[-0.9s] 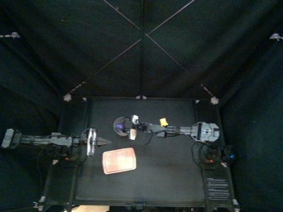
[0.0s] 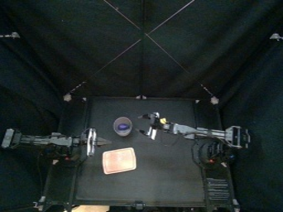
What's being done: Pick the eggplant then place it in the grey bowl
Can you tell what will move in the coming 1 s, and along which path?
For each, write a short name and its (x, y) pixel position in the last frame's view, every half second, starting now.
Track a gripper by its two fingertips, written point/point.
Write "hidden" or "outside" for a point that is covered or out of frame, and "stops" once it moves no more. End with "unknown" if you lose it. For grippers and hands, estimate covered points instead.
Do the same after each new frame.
right gripper: (135, 129)/(138, 117) (165, 145)/(165, 132) (174, 153)/(172, 139)

